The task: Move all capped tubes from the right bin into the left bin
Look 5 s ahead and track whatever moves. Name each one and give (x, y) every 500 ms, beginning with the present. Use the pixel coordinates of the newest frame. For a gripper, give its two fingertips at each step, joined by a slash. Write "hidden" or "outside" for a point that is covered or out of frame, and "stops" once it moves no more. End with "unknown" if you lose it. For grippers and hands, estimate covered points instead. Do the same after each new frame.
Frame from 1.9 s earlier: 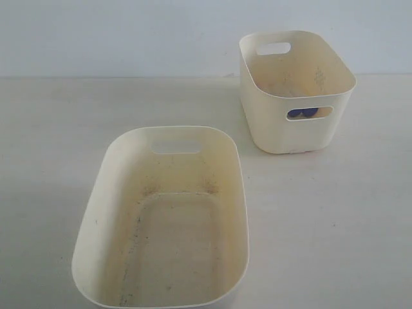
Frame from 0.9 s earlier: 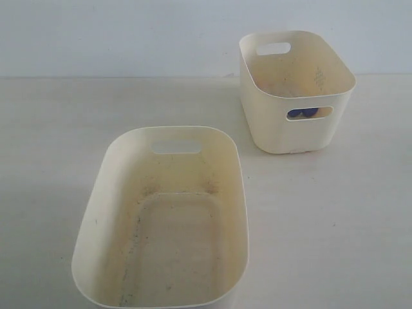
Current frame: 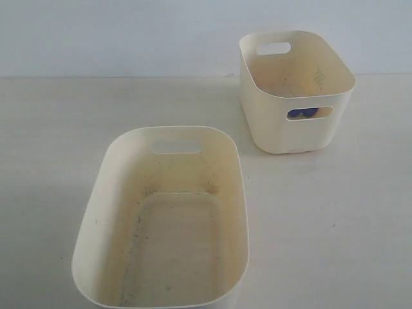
robot's right gripper: outside outside outside (288, 43)/(289, 43) (269, 73)/(270, 73) (278, 71)/(278, 71) (290, 69)/(290, 69) (282, 88)/(282, 88) (279, 103)/(281, 103) (267, 103)/(289, 101) (271, 95)/(294, 93)

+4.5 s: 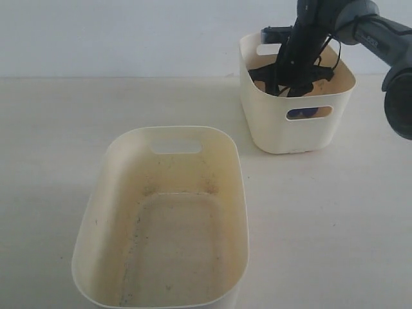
blue-capped clear tube: (291, 104) (291, 100) (290, 97) (290, 85) (289, 60) (273, 29) (219, 154) (195, 205) (172, 253) (153, 268) (144, 273)
robot's right gripper: (267, 103)/(289, 101) (271, 95)/(294, 93) (275, 102)/(297, 99) (274, 111)/(291, 109) (283, 61)/(302, 59) (261, 8)/(284, 10) (184, 200)/(213, 185) (144, 191)/(178, 169) (192, 131)/(192, 131) (284, 26)/(284, 26) (285, 53)/(285, 53)

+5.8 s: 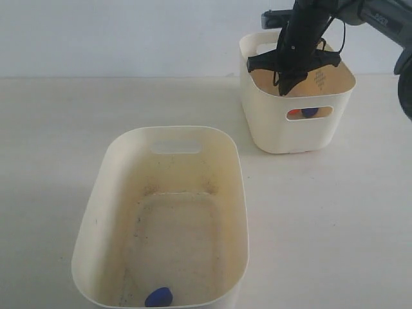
orange-capped clear tube: (291, 102) (291, 102) (291, 102) hidden hidden hidden hidden (301, 46) (270, 42) (215, 118) (158, 198)
robot's right gripper: (281, 91)/(281, 91) (288, 90)/(288, 90) (288, 98)/(288, 98) (273, 96)/(299, 95) (268, 101)/(298, 101) (266, 102)/(296, 101) (274, 106)/(292, 106) (285, 51)/(305, 50) (277, 29)/(300, 30) (200, 158)/(228, 145) (152, 175)/(176, 157)

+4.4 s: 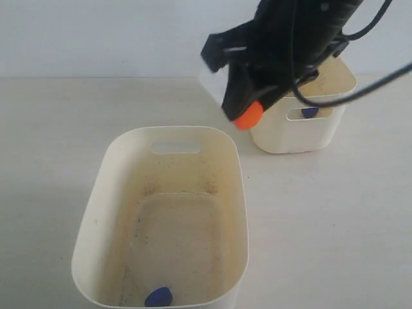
orange-capped clear tube: (230, 97) (173, 176) (163, 229) (165, 241) (164, 242) (163, 244) stops
robot's right gripper: (224, 113)/(250, 107) (151, 184)/(179, 161) (212, 123)/(212, 123) (303, 22)/(304, 22) (299, 42)/(300, 42) (293, 64)/(293, 64) (279, 74)/(279, 74) (283, 74)/(283, 74) (282, 85)/(282, 85) (281, 99)/(281, 99) (281, 100)/(281, 100)

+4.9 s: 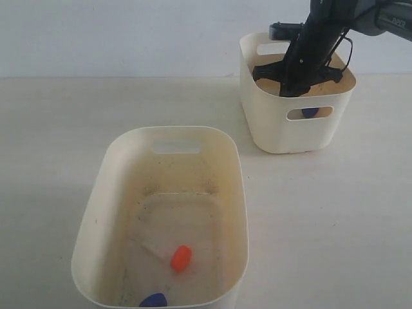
robot's right gripper: (281, 100)/(281, 100) (283, 107)/(283, 107) (283, 108)/(283, 108) (276, 108)/(276, 108) (270, 106)/(270, 106) (262, 96)/(263, 96) (250, 87)/(274, 96) (241, 95)/(265, 107) (241, 107)/(266, 116) (242, 115)/(265, 123) (241, 114)/(262, 120)

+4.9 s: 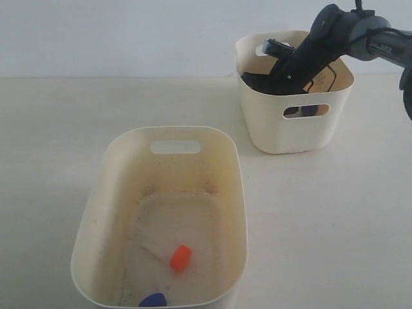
orange-capped clear tube: (162, 245) (162, 245) (162, 245) (162, 245) (162, 245) (162, 245) (164, 242) (169, 229) (174, 206) (176, 195) (176, 195)
orange-capped clear tube: hidden hidden hidden (264, 55) hidden hidden (166, 137) (154, 270) (154, 289) (154, 297) (154, 297)
robot's right gripper: (241, 113)/(264, 120) (250, 116)/(263, 119) (252, 113)/(266, 116) (248, 63)/(264, 64) outside/(286, 0) outside (166, 158)/(195, 157) (191, 168)/(196, 167) (275, 94)/(275, 94) (308, 61)/(308, 61) (282, 57)/(282, 57)

